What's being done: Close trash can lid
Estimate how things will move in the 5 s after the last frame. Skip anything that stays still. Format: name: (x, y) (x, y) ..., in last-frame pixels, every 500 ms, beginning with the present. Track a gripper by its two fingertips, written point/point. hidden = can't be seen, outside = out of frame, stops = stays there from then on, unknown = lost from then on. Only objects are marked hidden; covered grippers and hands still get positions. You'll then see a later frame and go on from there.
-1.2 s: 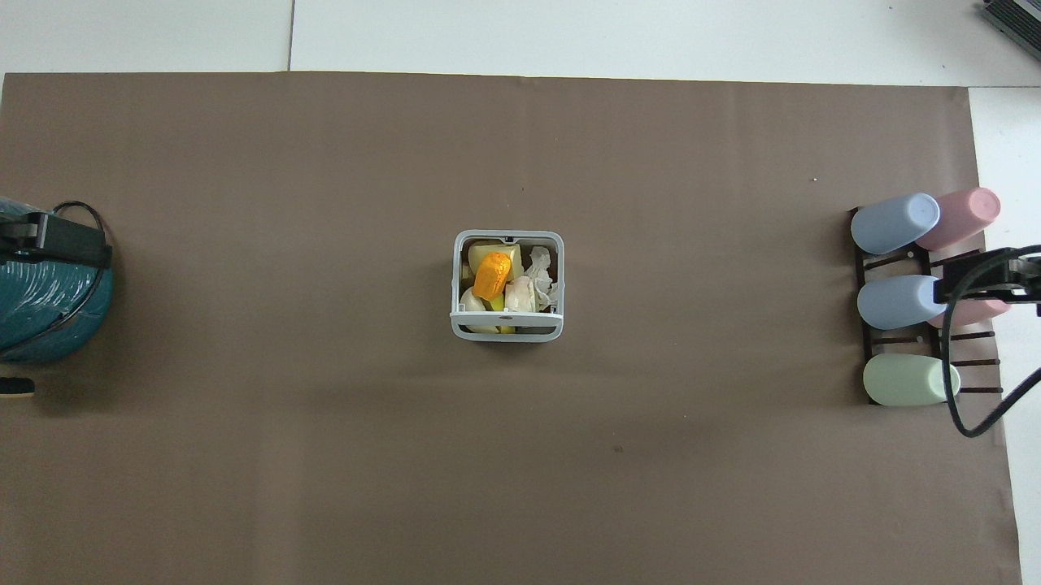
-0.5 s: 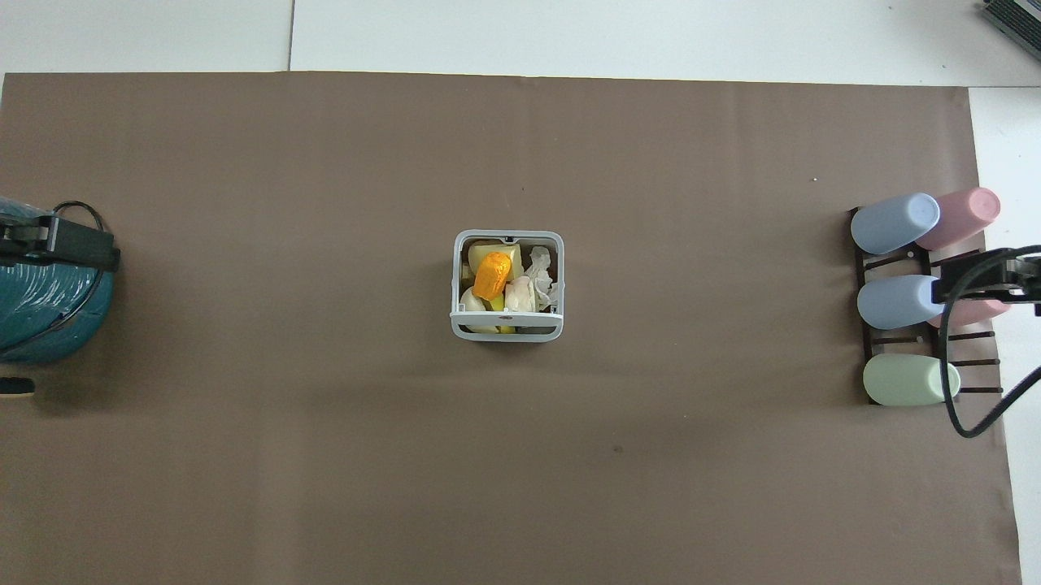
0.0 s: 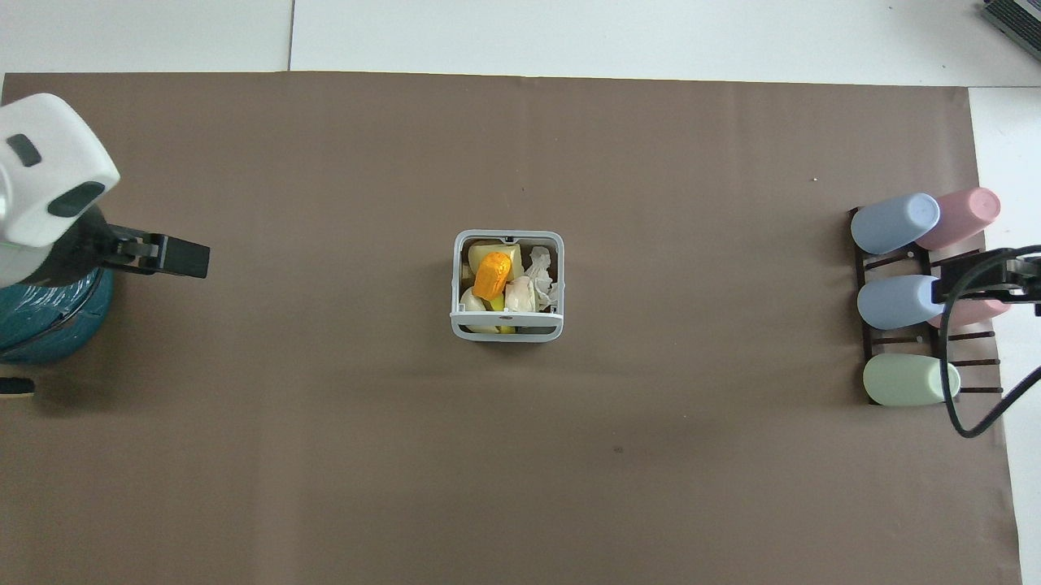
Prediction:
white trash can lid: (507, 322) (507, 322) (507, 322) (507, 322) (507, 317) (507, 305) (507, 291) stops
robot's left gripper: (203, 264)/(111, 252) (350, 321)/(267, 307) (406, 350)/(396, 348) (471, 355)/(469, 355) (504, 323)/(503, 323) (510, 290)/(509, 290) (508, 270)/(508, 270) (513, 261)/(512, 261) (518, 255)/(518, 255) (515, 260)/(514, 260) (471, 295)/(470, 295)

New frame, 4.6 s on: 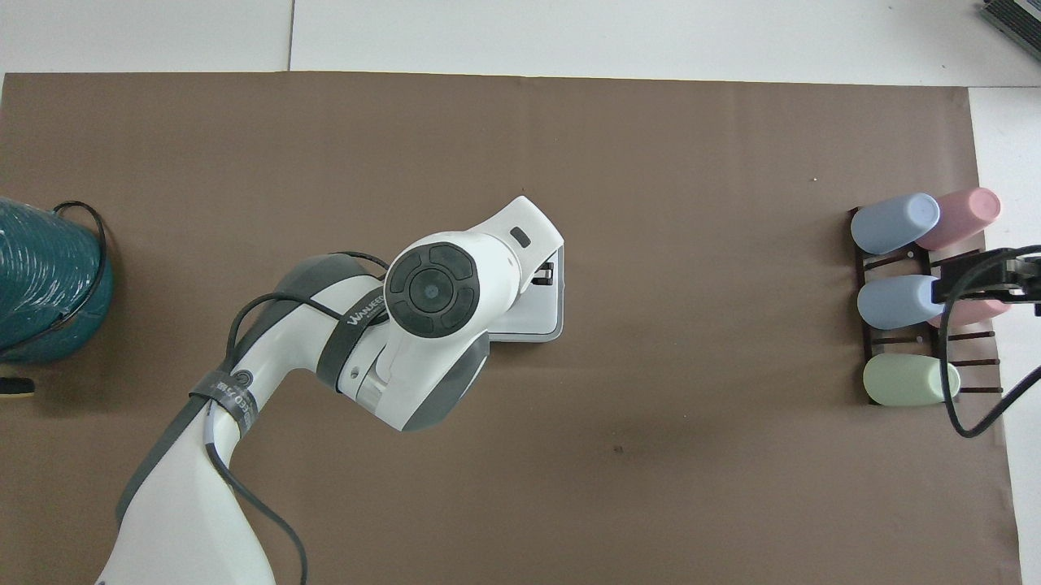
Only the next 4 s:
robot's left gripper: (512, 265)/(511, 265) (456, 300)/(455, 300) (372, 296)/(340, 294) (271, 263)/(194, 260) (167, 247)/(77, 243) (91, 247)/outside (77, 281)/outside stops

